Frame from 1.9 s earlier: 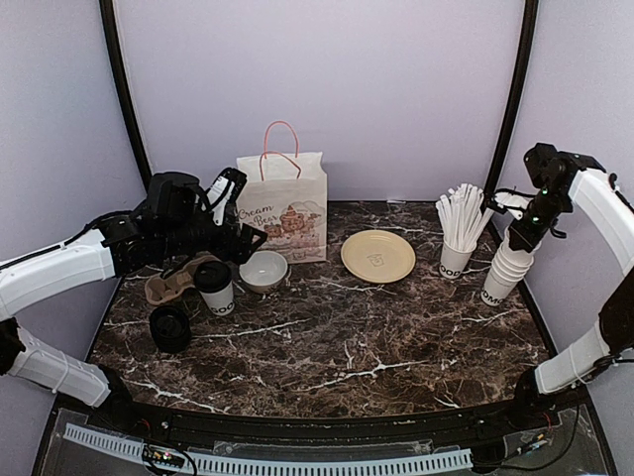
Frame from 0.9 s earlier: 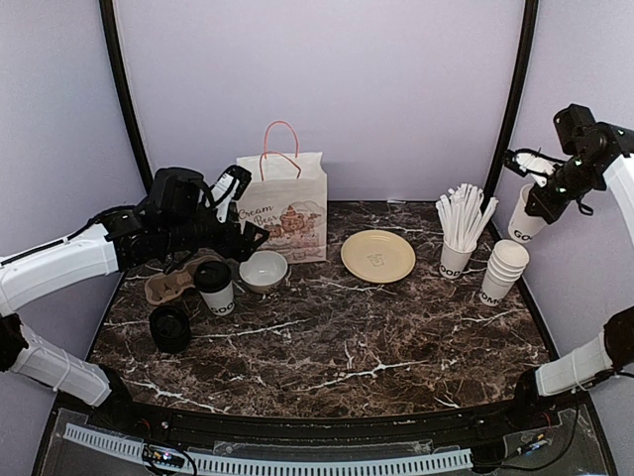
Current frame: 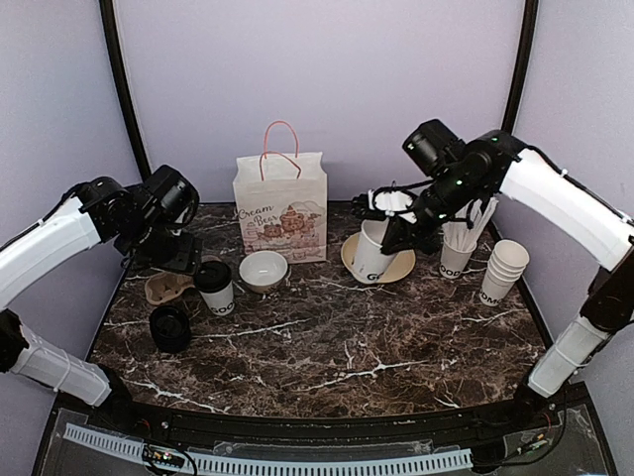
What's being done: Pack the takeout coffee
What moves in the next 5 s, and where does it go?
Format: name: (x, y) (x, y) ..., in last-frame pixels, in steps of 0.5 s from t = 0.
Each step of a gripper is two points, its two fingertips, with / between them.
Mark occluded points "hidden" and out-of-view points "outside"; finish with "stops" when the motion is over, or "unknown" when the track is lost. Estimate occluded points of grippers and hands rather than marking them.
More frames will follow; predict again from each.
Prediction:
white paper cup: (374, 252) (342, 294) (322, 321) stops
black cup lid: (169, 320) (169, 320) (169, 320) (171, 321) (174, 320) (174, 321) (173, 321) (173, 321) (173, 321) (172, 319) (175, 296)
robot's left gripper: (165, 259)/(199, 265) (146, 303)/(173, 305) (149, 309)/(168, 310) (152, 313)/(162, 313) (153, 313)/(155, 314) (163, 290)/(174, 289) (179, 314)/(192, 314) (182, 320)/(194, 321) (184, 323)/(193, 324) (184, 323)/(190, 324) (180, 304)/(183, 304)
robot's right gripper: (384, 251)/(384, 250) (329, 314)/(328, 313) (327, 328)/(326, 322) (329, 330)/(327, 317) (331, 314)/(328, 299) (332, 296)/(331, 282) (334, 292)/(334, 278) stops

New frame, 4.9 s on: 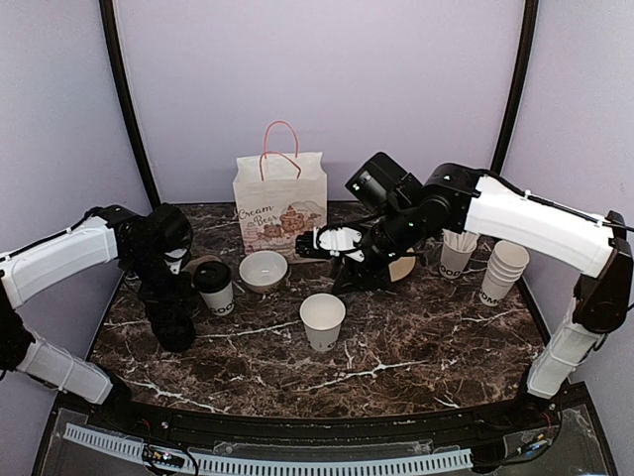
black cup lid: (167, 308) (209, 241) (249, 183) (260, 181) (268, 180) (269, 181) (271, 183) (276, 185) (279, 187) (301, 201) (337, 230)
robot's left gripper: (181, 311)/(185, 311) (207, 252)/(209, 251) (249, 181)/(250, 180) (262, 173)/(262, 173) (269, 179)/(268, 179) (271, 180)/(270, 180) (273, 182)/(273, 181) (277, 184)/(277, 183) (279, 183)/(278, 183) (265, 202)/(273, 199) (268, 318)/(282, 334)
robot's right gripper: (335, 291)/(334, 277) (329, 266)/(331, 246) (317, 181)/(315, 180) (290, 177)/(281, 197) (283, 175)/(275, 195) (281, 176)/(273, 196) (287, 180)/(283, 200) (289, 180)/(284, 200) (285, 183)/(278, 200) (291, 203)/(296, 208) (346, 246)/(353, 227)

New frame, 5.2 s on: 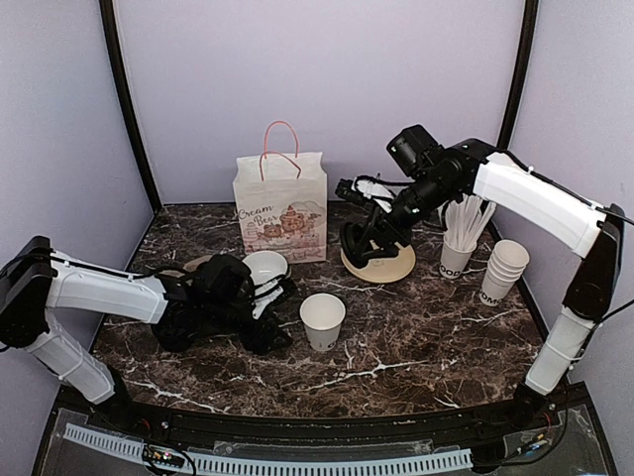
white paper cup: (322, 321) (322, 321) (342, 321) stops
black cup lid: (354, 245) (358, 251) (360, 256) (354, 282) (348, 298) (346, 301) (344, 305) (342, 309) stops
robot's left gripper: (279, 323)/(291, 343) (300, 330)/(307, 350) (321, 332)/(325, 350) (294, 310)/(305, 334) (264, 300)/(279, 322) (260, 299)/(276, 320) (260, 301)/(275, 323) (261, 306)/(276, 326) (283, 276)/(306, 283) (307, 304)/(324, 301) (311, 305)/(326, 302)
robot's right gripper: (357, 257)/(363, 235) (362, 263)/(367, 241) (364, 267)/(368, 244) (360, 293)/(360, 265) (356, 311)/(353, 282) (356, 313)/(353, 286) (353, 314)/(351, 287) (352, 319)/(348, 286) (366, 267)/(373, 243) (378, 295)/(384, 293) (370, 298)/(374, 298)

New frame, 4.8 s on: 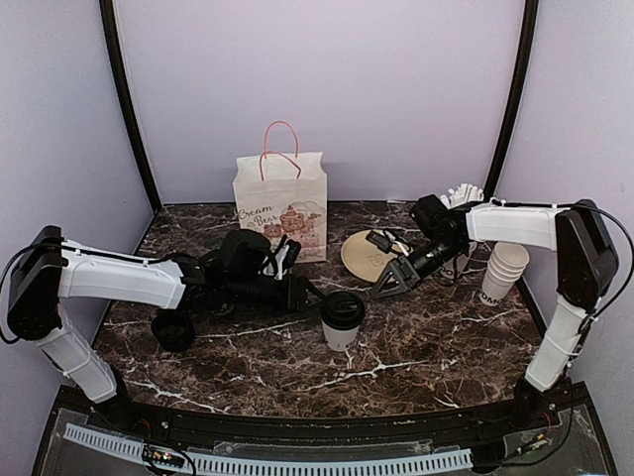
robot's left gripper: (311, 305)/(326, 302) (305, 309)/(321, 305) (305, 309)/(320, 304) (309, 306)/(321, 302) (310, 301)/(322, 299) (308, 295)/(324, 294) (291, 307)/(307, 302) (304, 320)/(317, 313) (309, 326)/(322, 319) (311, 327)/(321, 323) (312, 317)/(324, 315)
robot's right gripper: (372, 296)/(376, 296) (366, 304)/(370, 304) (363, 307)/(367, 307) (360, 310)/(364, 313) (359, 309)/(363, 311) (362, 304)/(369, 304) (361, 303)/(367, 302) (360, 305)/(365, 305) (361, 307)/(366, 307) (361, 308)/(367, 309) (363, 304)/(369, 304)

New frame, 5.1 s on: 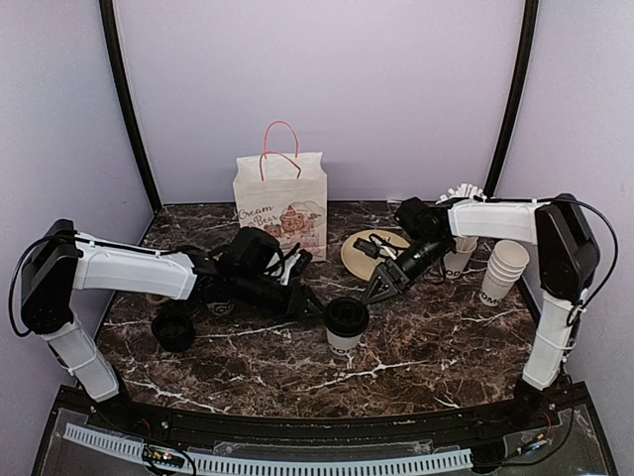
white paper cup: (345, 327) (344, 327) (344, 327) (345, 327) (354, 322) (403, 304) (459, 281) (444, 265) (436, 267) stops
black cup lid: (346, 315) (345, 315) (345, 315) (346, 314) (354, 310) (406, 291) (464, 268) (448, 253) (440, 255) stops
robot's left gripper: (313, 316)/(326, 315) (298, 277)/(317, 282) (253, 238)/(282, 244) (246, 245)/(275, 250) (245, 248)/(273, 253) (247, 244)/(274, 249) (253, 242)/(280, 248) (248, 240)/(276, 245) (233, 239)/(262, 244) (204, 232)/(234, 235) (200, 201)/(229, 206)
robot's right gripper: (364, 302)/(370, 301) (370, 278)/(377, 264) (351, 318)/(346, 277) (348, 330)/(343, 296) (351, 326)/(348, 298) (415, 278)/(421, 254) (460, 274)/(474, 256) (441, 255)/(456, 240) (434, 257)/(449, 241) (431, 261)/(448, 244) (418, 243)/(432, 225)

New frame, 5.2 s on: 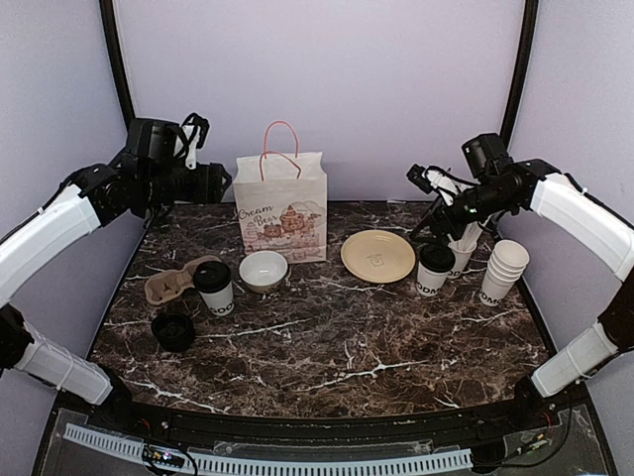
printed paper bag with orange handles: (282, 208) (282, 208) (288, 196) (293, 183) (301, 193) (311, 227) (309, 204) (311, 208) (323, 248) (336, 286) (357, 286)
robot's left gripper: (201, 178)/(229, 181) (221, 145)/(243, 142) (246, 176)/(247, 176) (248, 142)/(249, 142) (265, 138)/(266, 137) (281, 162)/(281, 161) (264, 149)/(265, 149) (286, 153)/(287, 152) (287, 178)/(287, 178) (292, 216)/(293, 216) (286, 204)/(300, 195)
robot's right gripper: (411, 237)/(423, 220) (410, 244)/(421, 227) (413, 245)/(425, 227) (414, 246)/(428, 228) (421, 229)/(436, 212) (420, 221)/(435, 206) (419, 227)/(433, 211) (423, 205)/(436, 188) (421, 201)/(434, 185) (421, 203)/(434, 187) (422, 209)/(435, 193)

